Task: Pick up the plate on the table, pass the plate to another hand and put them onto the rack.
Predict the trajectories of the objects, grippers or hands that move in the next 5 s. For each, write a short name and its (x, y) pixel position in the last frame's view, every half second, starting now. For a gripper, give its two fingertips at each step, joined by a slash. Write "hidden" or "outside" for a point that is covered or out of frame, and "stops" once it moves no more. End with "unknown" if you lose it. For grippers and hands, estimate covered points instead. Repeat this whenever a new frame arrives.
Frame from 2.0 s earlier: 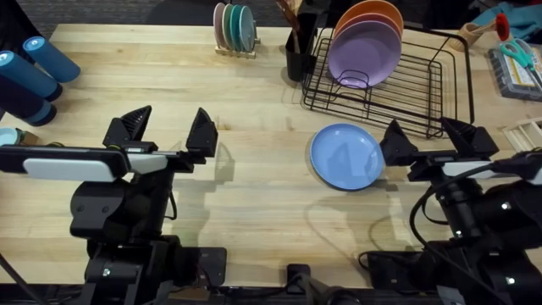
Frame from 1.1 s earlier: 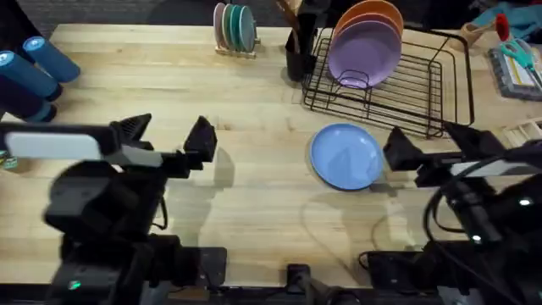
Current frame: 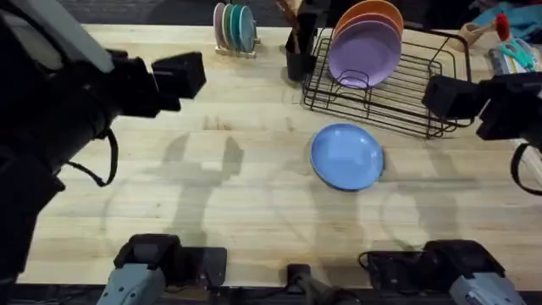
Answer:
blue plate: (346, 157) (346, 157) (346, 157) (346, 157) (347, 157) (347, 157) (348, 157) (350, 158) (356, 165) (354, 168) (320, 135)
left gripper: (135, 61)/(198, 53) (174, 85)/(221, 74) (255, 112)/(286, 98) (312, 143)/(343, 129) (312, 146)/(344, 132) (312, 150)/(345, 135) (313, 154)/(345, 139) (318, 156)/(340, 147) (324, 160)/(329, 159) (325, 151)/(330, 148) (287, 112)/(292, 110)
right gripper: (430, 78)/(488, 83) (433, 71)/(490, 79) (435, 68)/(491, 77) (435, 66)/(492, 75) (434, 69)/(491, 77) (433, 71)/(490, 79) (433, 71)/(490, 79) (433, 71)/(490, 79) (433, 71)/(490, 79) (433, 71)/(490, 79) (426, 73)/(483, 77)

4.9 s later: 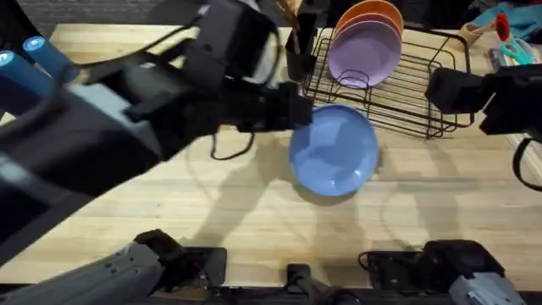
blue plate: (334, 150) (281, 94) (279, 94) (279, 94) (279, 94) (279, 94) (276, 94) (323, 54) (375, 35) (404, 23) (397, 26)
left gripper: (302, 123)/(308, 120) (243, 84)/(247, 80) (240, 84)/(245, 80) (240, 84)/(245, 80) (240, 84)/(245, 80) (240, 84)/(245, 80) (225, 94)/(258, 63) (176, 58)/(219, 19) (175, 58)/(219, 20) (176, 64)/(219, 27) (179, 75)/(220, 36)
right gripper: (433, 71)/(490, 79) (408, 80)/(462, 70) (358, 88)/(391, 96) (325, 86)/(348, 101) (301, 86)/(320, 99) (308, 90)/(313, 93) (311, 91)/(314, 95) (358, 48)/(362, 52) (401, 19)/(403, 23) (419, 4)/(422, 7) (404, 11)/(407, 14)

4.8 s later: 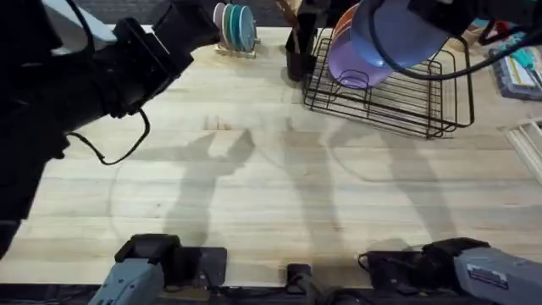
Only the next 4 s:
blue plate: (401, 24) (392, 30) (384, 36) (373, 47) (364, 57) (362, 60) stops
right gripper: (409, 7)/(412, 10) (396, 17)/(400, 20) (384, 28)/(388, 30) (373, 41)/(377, 42) (363, 58)/(369, 52) (359, 83)/(371, 51) (359, 76)/(376, 43) (360, 61)/(387, 41) (359, 62)/(387, 60)

